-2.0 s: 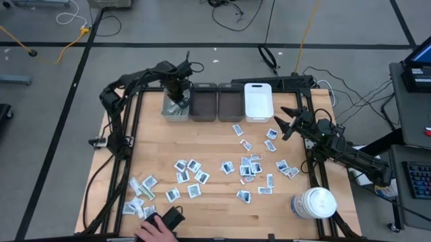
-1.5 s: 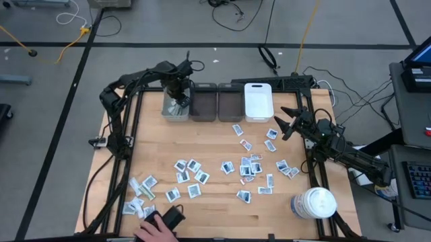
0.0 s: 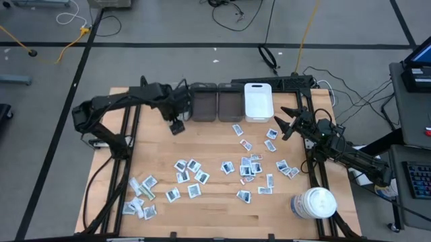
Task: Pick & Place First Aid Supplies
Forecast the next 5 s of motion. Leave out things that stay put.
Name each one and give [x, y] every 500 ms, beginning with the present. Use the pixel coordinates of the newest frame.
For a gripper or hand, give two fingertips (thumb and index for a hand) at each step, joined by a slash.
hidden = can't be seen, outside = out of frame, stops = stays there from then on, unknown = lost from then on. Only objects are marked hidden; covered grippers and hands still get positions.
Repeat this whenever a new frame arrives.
robot's left gripper: [174, 117]/[179, 127] [178, 140]/[179, 152] [172, 165]/[167, 178] [156, 184]/[147, 196] [151, 188]/[142, 200] [151, 189]/[142, 199] [156, 194]/[146, 204] [152, 193]/[145, 200] [148, 196]/[148, 197] [147, 194]/[147, 194] [148, 190]/[147, 190]

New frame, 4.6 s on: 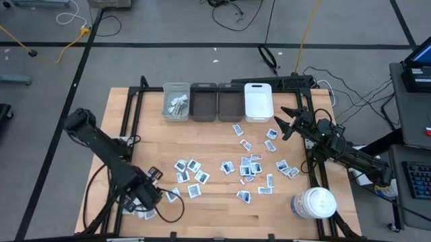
green and white sachet: hidden hidden hidden hidden hidden [171, 96] [173, 99] [175, 103] [177, 107] stops
human hand: outside outside outside outside [109, 241]/[113, 234] [113, 238]/[120, 224] [116, 237]/[124, 220] [117, 238]/[125, 222] [119, 239]/[127, 224] [107, 237]/[116, 226] [96, 236]/[104, 225]
robot's left gripper: [147, 193]/[147, 193] [149, 189]/[148, 189] [170, 157]/[170, 157] [167, 117]/[167, 117] [163, 104]/[163, 104] [171, 90]/[171, 90] [176, 94]/[176, 94] [180, 93]/[181, 93] [178, 92]/[185, 95] [171, 88]/[180, 92] [168, 93]/[177, 97]

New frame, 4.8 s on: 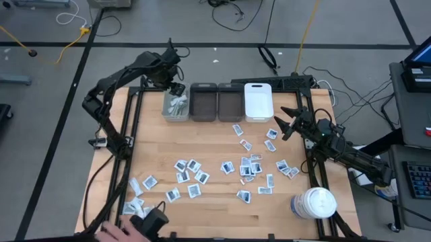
robot's left gripper: [167, 89]/[176, 93] [173, 104]/[181, 110] [170, 130]/[179, 136] [155, 157]/[164, 163] [144, 178]/[155, 183] [135, 194]/[147, 197] [130, 193]/[142, 197] [133, 189]/[143, 194] [137, 190]/[144, 195] [145, 194]/[145, 194] [145, 192]/[146, 192]

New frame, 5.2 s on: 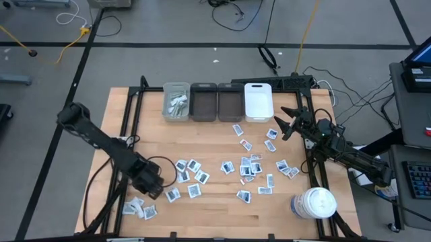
human hand: outside outside outside outside outside [100, 239]/[105, 229] [107, 238]/[111, 227] [107, 238]/[111, 229] [100, 241]/[103, 239] outside outside
robot's left gripper: [146, 192]/[146, 192] [140, 187]/[140, 187] [158, 166]/[158, 166] [163, 134]/[163, 134] [164, 109]/[164, 109] [169, 100]/[169, 100] [169, 102]/[171, 103] [166, 101]/[176, 103] [162, 101]/[173, 103] [168, 123]/[177, 129] [157, 152]/[166, 160]

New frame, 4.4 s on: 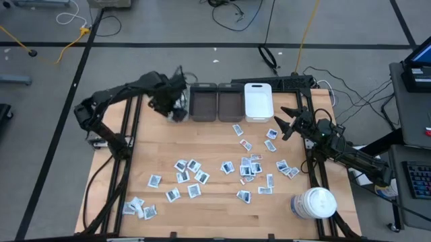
robot's left gripper: [167, 116]/[177, 121] [160, 148]/[169, 155] [146, 167]/[156, 174] [140, 183]/[151, 188] [132, 199]/[145, 202] [127, 206]/[141, 208] [133, 206]/[146, 208] [133, 206]/[145, 208] [137, 207]/[142, 207] stops

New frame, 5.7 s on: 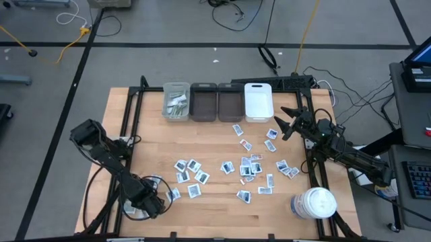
long white sachet: [142, 210] [140, 203] [139, 196] [149, 179] [164, 141] [167, 122] [169, 106] [173, 108] stops
human hand: outside outside outside outside outside outside outside outside outside [159, 234]/[141, 218] [155, 241]/[148, 239]
robot's left gripper: [141, 207]/[141, 207] [137, 204]/[137, 204] [140, 196]/[140, 196] [152, 179]/[152, 179] [167, 141]/[167, 141] [163, 116]/[163, 116] [170, 98]/[170, 98] [174, 99]/[174, 99] [174, 98]/[178, 99] [170, 99]/[180, 104] [175, 110]/[182, 118]

